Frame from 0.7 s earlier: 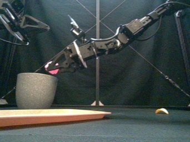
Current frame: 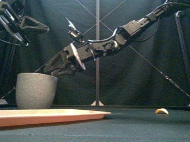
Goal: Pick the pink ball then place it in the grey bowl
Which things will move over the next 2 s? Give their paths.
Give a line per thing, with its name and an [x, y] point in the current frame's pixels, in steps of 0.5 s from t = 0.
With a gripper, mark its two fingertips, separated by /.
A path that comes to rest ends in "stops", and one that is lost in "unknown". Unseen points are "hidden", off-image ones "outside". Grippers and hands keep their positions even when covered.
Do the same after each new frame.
left gripper: [49, 29]/[47, 31] [48, 31]/[47, 33] [47, 35]/[45, 37] [47, 38]/[45, 40] [46, 39]/[45, 41]
right gripper: [44, 71]/[52, 74] [88, 48]/[90, 54] [129, 39]/[127, 47] [148, 38]/[144, 47] [149, 40]/[145, 49]

